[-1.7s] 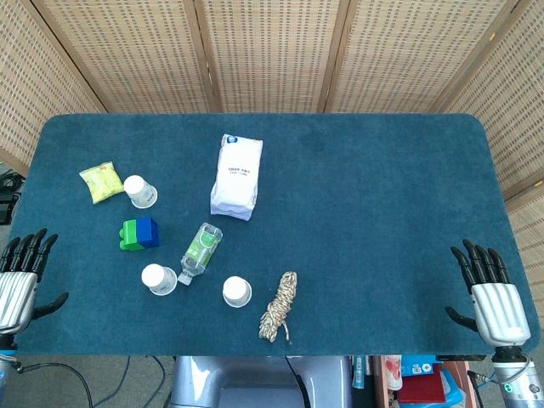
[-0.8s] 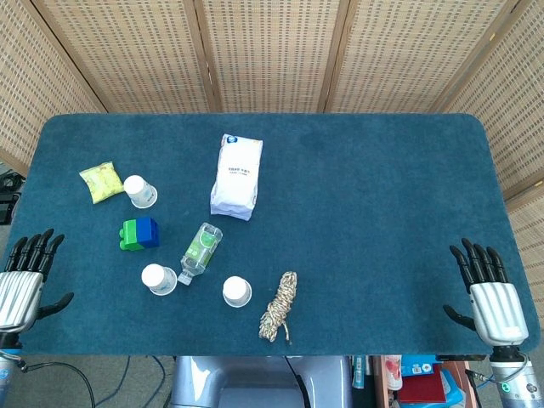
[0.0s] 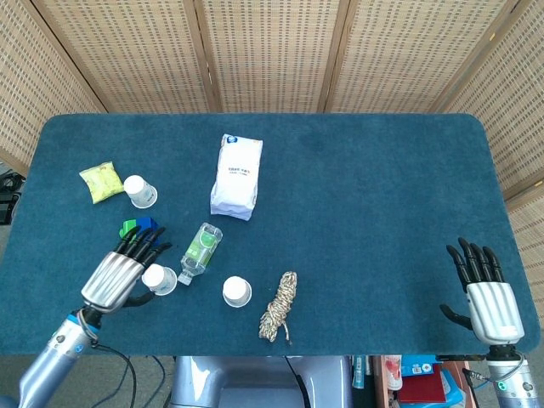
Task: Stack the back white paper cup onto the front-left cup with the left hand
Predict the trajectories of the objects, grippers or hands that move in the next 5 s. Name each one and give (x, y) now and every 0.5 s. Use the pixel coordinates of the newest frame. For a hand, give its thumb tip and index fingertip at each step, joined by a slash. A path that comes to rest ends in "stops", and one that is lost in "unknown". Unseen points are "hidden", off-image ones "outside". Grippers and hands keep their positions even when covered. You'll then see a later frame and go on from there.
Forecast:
white paper cup: (237, 292) (237, 292) (237, 292) (237, 291) (239, 290) (194, 264) (160, 268) (140, 275) (150, 274) (158, 278) (158, 278)
left hand: (156, 293)/(171, 245) (192, 297)/(213, 255) (221, 300)/(246, 264) (228, 302)/(252, 267) (230, 300)/(249, 270) (183, 278)/(201, 246) (149, 282)/(166, 250) (128, 289)/(144, 257) (133, 286)/(149, 253) (137, 276)/(154, 234) (123, 232)/(134, 186)
right hand: (440, 305)/(447, 246) (443, 303)/(453, 243) (445, 301)/(457, 241) (446, 300)/(459, 240) (447, 298)/(461, 239) (443, 300)/(456, 241) (441, 301)/(453, 242) (440, 302)/(450, 242) stops

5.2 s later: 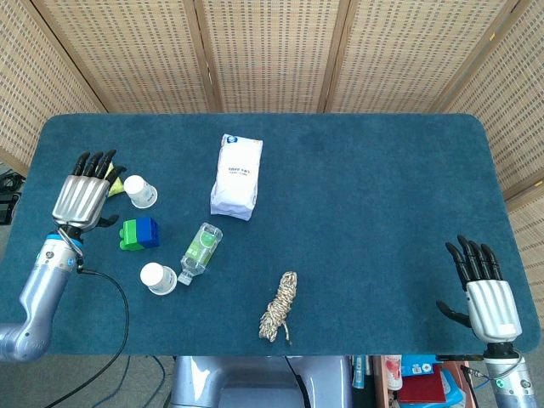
white paper cup: (140, 192) (140, 192) (140, 192) (140, 192) (144, 195) (154, 194) (158, 226) (150, 259) (145, 266) (145, 270) (152, 275)
left hand: (118, 216)/(126, 169) (116, 200)/(119, 154) (120, 201)/(123, 161) (130, 202)/(133, 165) (138, 203)/(138, 175) (147, 202)/(150, 174) (143, 237)/(153, 204) (135, 269)/(147, 237) (132, 275)/(145, 244) (132, 278)/(146, 248) (136, 278)/(156, 239)
right hand: (437, 302)/(446, 243) (434, 302)/(440, 244) (433, 303)/(438, 245) (429, 303)/(434, 246) stops

